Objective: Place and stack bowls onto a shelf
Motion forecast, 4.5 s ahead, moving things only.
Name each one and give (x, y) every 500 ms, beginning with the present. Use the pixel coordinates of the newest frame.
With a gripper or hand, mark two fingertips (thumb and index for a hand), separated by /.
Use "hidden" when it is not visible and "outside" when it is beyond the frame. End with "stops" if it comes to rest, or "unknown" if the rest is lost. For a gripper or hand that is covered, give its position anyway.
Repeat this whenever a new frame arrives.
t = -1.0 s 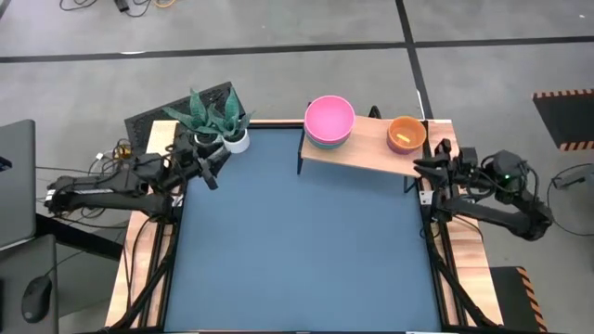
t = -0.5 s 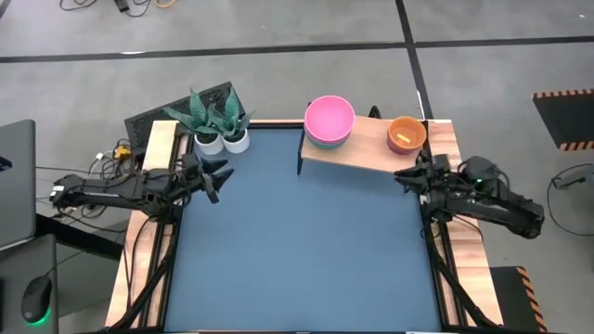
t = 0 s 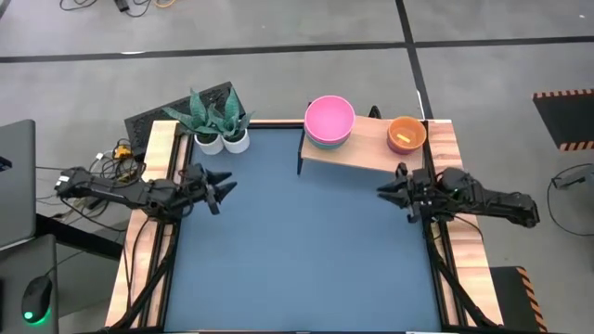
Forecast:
human hand: outside outside outside outside outside (1, 330)/(10, 315) (1, 327)/(20, 295) (2, 330)/(26, 293) stops
robot's left gripper: (232, 174)/(236, 182) (232, 178)/(236, 187) (229, 185)/(230, 196) (230, 217)/(225, 228) stops

